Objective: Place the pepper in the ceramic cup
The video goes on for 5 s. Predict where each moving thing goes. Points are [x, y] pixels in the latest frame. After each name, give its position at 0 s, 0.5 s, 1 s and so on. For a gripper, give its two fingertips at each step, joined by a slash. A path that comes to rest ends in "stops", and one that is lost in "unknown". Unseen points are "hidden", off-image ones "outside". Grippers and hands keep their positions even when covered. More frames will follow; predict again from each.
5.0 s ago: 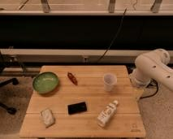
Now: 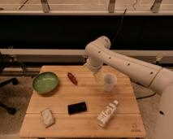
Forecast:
robot's right gripper: [97, 84]/[85, 71] [93, 82]/[81, 70] [89, 80]/[78, 69] [87, 80]/[76, 69] [85, 79]/[74, 69] [84, 79]/[72, 69] [83, 79]/[70, 71] [82, 79]/[69, 72] [82, 80]/[68, 73] [82, 80]/[68, 74] [82, 81]/[68, 75]

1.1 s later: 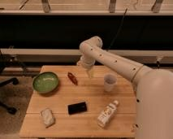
robot's right gripper: [89, 80]/[78, 69] [87, 79]/[75, 68] [85, 79]/[73, 69] [83, 79]/[71, 70] [83, 79]/[70, 71] [82, 79]/[68, 72] [81, 80]/[68, 73] [82, 80]/[68, 74] [82, 81]/[68, 75] [82, 81]/[68, 76] [82, 81]/[68, 77]

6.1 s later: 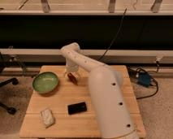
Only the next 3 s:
red pepper: [72, 78] [72, 78] [73, 79] [75, 79] [74, 75] [73, 71] [72, 69]
robot's right gripper: [80, 80]/[65, 79] [81, 81]/[66, 80] [79, 83]/[68, 82] [75, 83]/[73, 83] [74, 83]/[73, 83] [73, 78]/[72, 78] [73, 72]/[72, 72]

